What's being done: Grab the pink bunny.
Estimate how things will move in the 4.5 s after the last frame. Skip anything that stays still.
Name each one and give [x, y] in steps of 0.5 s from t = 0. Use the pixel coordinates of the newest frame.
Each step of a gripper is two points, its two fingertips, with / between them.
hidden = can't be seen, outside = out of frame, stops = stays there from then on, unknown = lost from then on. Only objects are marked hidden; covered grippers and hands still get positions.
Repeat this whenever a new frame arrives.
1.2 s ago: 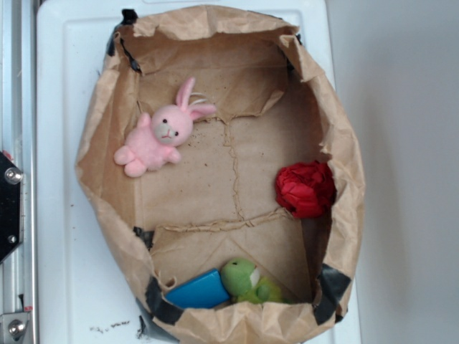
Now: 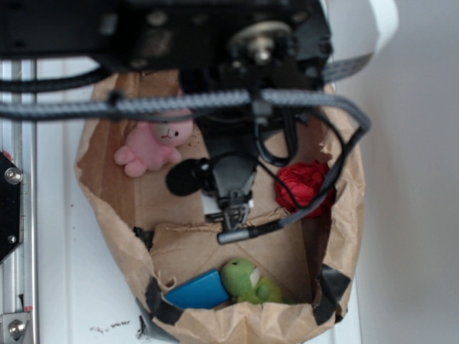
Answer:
pink plush bunny: [161, 134] [161, 134] [161, 134] [161, 134] [161, 134] [166, 135] [174, 135] [170, 137] [162, 143] [159, 152]
black robot gripper: [229, 201]/[224, 118] [217, 187]/[211, 109] [204, 174]/[197, 100] [182, 171]/[176, 99] [153, 176]/[148, 104] [176, 169]/[164, 103] [198, 156]/[183, 106] [193, 149]/[181, 112] [189, 154]/[178, 114] [191, 163]/[181, 118]

